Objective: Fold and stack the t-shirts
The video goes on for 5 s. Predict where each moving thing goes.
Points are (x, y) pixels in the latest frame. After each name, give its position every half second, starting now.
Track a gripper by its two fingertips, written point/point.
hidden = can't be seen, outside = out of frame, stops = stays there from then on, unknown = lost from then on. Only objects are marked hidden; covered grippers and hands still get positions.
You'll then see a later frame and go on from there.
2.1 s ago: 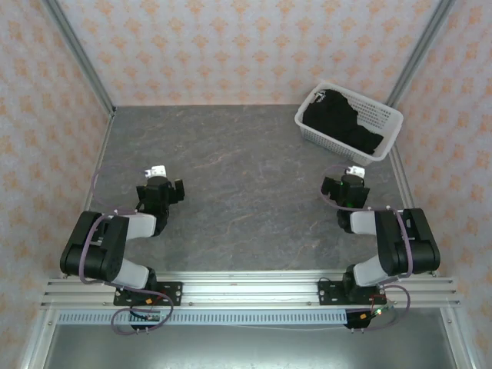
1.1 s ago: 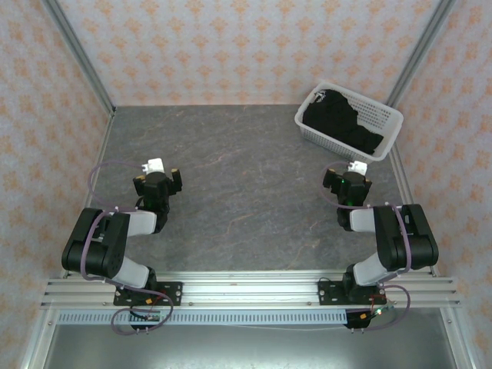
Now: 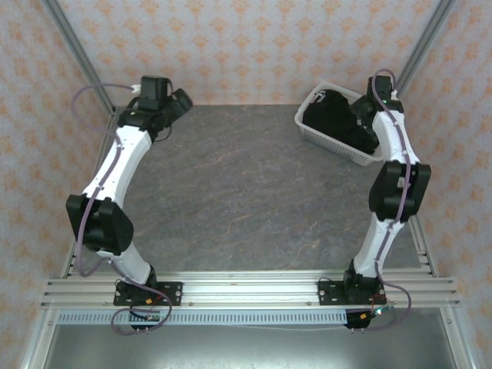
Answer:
black floral t-shirt: (338, 121) (338, 121) (338, 121) (331, 71) (230, 154) (232, 178) (230, 178) (225, 180) (220, 182) (219, 183) (226, 181)
robot's left gripper: (161, 116)/(182, 100) (208, 121)/(229, 111) (207, 125)/(225, 117) (195, 125)/(215, 117) (165, 136)/(188, 123) (191, 192)/(212, 184) (226, 191)/(233, 189) (203, 164)/(203, 163) (171, 168)/(172, 167) (169, 226)/(185, 216) (190, 232)/(192, 231)
robot's right gripper: (359, 110)/(376, 130) (337, 122)/(349, 139) (344, 125)/(344, 126) (340, 48)/(341, 48) (255, 135)/(257, 135) (274, 174)/(290, 179) (284, 179)/(295, 186) (292, 179)/(292, 179) (285, 168)/(285, 168) (290, 181)/(290, 181) (292, 183)/(292, 183)

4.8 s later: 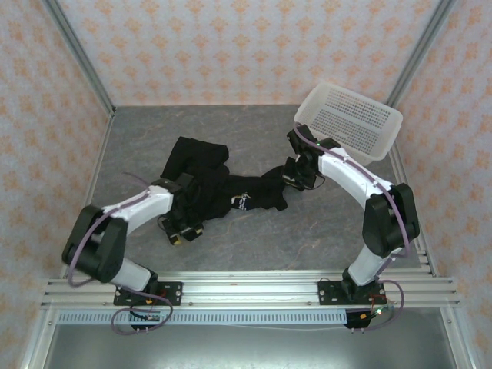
black floral t-shirt: (219, 183) (238, 178) (246, 137) (244, 171) (245, 186) (247, 189) (247, 188) (250, 191) (253, 194) (251, 191) (244, 176)
robot's left gripper: (180, 240)/(196, 232) (182, 187)/(182, 187) (143, 95)/(143, 95) (142, 153)/(142, 153) (155, 195)/(155, 195) (156, 198)/(156, 198) (156, 198)/(156, 198) (157, 198)/(157, 198) (156, 200)/(156, 200) (157, 201)/(157, 201) (155, 180)/(155, 180)
robot's right gripper: (290, 182)/(290, 182) (300, 162)/(300, 162) (316, 86)/(316, 86) (303, 172)/(303, 172) (294, 208)/(310, 214) (301, 222)/(313, 229) (317, 213)/(317, 213) (336, 229)/(336, 229) (330, 234)/(344, 251) (332, 241)/(334, 244) (319, 180)/(319, 180)

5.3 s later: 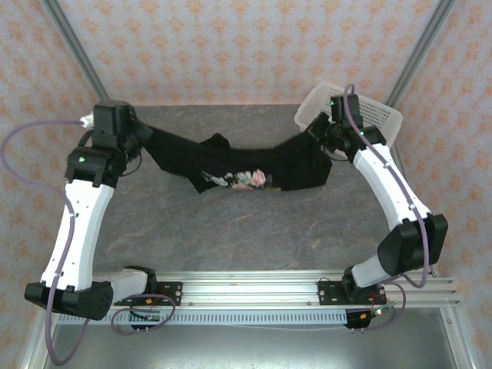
black floral t-shirt: (239, 159) (200, 144) (196, 146) (179, 68) (194, 129) (199, 169) (208, 176) (211, 179) (212, 180) (213, 180) (214, 176)
robot's left gripper: (137, 130)/(137, 130) (51, 97)/(51, 97) (83, 39)/(83, 39) outside (147, 187)/(147, 187) (155, 234)/(155, 234) (153, 243)/(153, 243) (142, 250)/(142, 250) (142, 254)/(142, 254) (132, 249)/(132, 249) (139, 212)/(139, 212)
robot's right gripper: (312, 130)/(312, 130) (330, 91)/(330, 91) (280, 52)/(280, 52) outside (284, 150)/(284, 150) (301, 189)/(301, 189) (312, 218)/(312, 218) (322, 222)/(330, 230) (320, 228)/(324, 234) (322, 233)/(322, 233) (318, 215)/(318, 215)

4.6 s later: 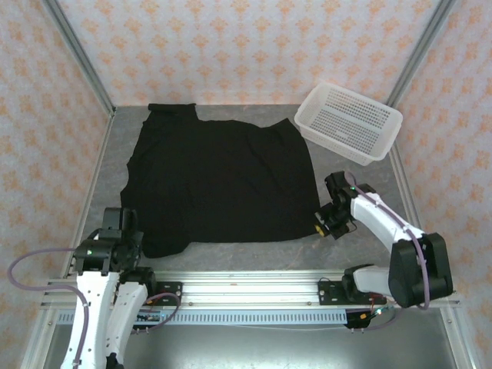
black floral t-shirt: (214, 181) (214, 175) (214, 169) (214, 163) (214, 163) (214, 162) (216, 171) (220, 184) stops
robot's left gripper: (134, 247)/(134, 247) (139, 200)/(139, 200) (139, 175)/(139, 175) (135, 173)/(135, 173) (134, 166)/(137, 164) (118, 198)/(125, 187) (137, 207)/(139, 203) (136, 230)/(139, 226) (158, 223)/(164, 213) (164, 229)/(169, 223) (166, 216)/(166, 216)
robot's right gripper: (321, 231)/(321, 231) (318, 210)/(318, 210) (314, 185)/(314, 185) (312, 176)/(312, 176) (310, 168)/(311, 170) (313, 181)/(319, 186) (304, 193)/(306, 195) (320, 222)/(325, 226) (298, 193)/(309, 201) (282, 184)/(291, 191) (283, 185)/(290, 191)

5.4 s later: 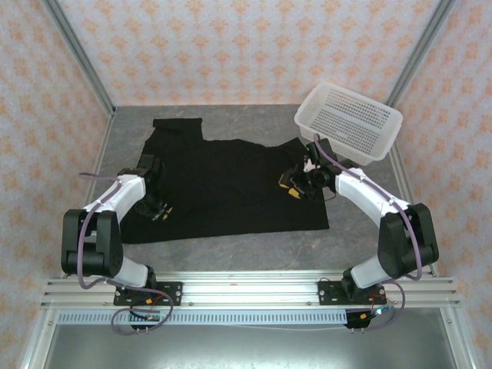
white plastic basket: (348, 123) (348, 123) (348, 123) (348, 123) (348, 123) (348, 123) (348, 123) (348, 123) (348, 123) (359, 123) (365, 124)
robot's left gripper: (165, 215)/(167, 213) (164, 224)/(168, 220) (165, 217)/(165, 217) (174, 189)/(174, 189) (184, 176)/(184, 176) (194, 180)/(194, 180) (198, 180)/(198, 180) (195, 171)/(206, 170) (165, 203)/(172, 198) (164, 199)/(172, 194) (155, 200)/(161, 194)
robot's right gripper: (282, 184)/(290, 191) (279, 183)/(287, 190) (280, 184)/(287, 190) (280, 182)/(286, 187) (280, 182)/(286, 187) (280, 183)/(286, 188) (281, 184)/(286, 188) (281, 179)/(284, 183) (301, 174)/(307, 179) (294, 128)/(299, 133) (301, 131)/(307, 137)

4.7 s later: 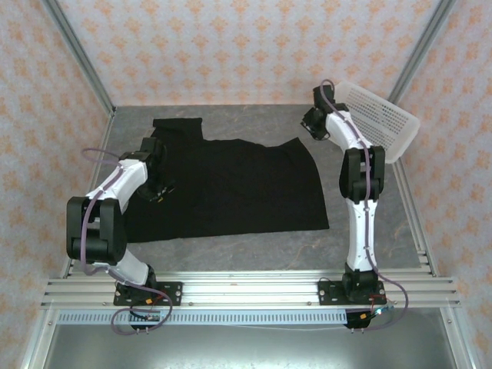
black floral t-shirt: (221, 187) (221, 187) (221, 189) (222, 198) (223, 207) stops
robot's left gripper: (161, 197)/(168, 191) (157, 198)/(163, 193) (156, 201)/(162, 196) (155, 214)/(162, 210) (151, 151)/(161, 143) (154, 138)/(164, 129) (160, 135)/(168, 128) (162, 135)/(163, 134) (171, 135)/(171, 135) (167, 120)/(167, 120) (169, 124)/(169, 124)
robot's right gripper: (306, 126)/(311, 130) (294, 147)/(302, 153) (297, 192)/(305, 197) (305, 216)/(314, 221) (300, 167)/(312, 175) (298, 143)/(311, 150) (298, 154)/(311, 161) (299, 153)/(312, 160) (304, 152)/(316, 159) (306, 158)/(315, 163) (310, 161)/(311, 162)

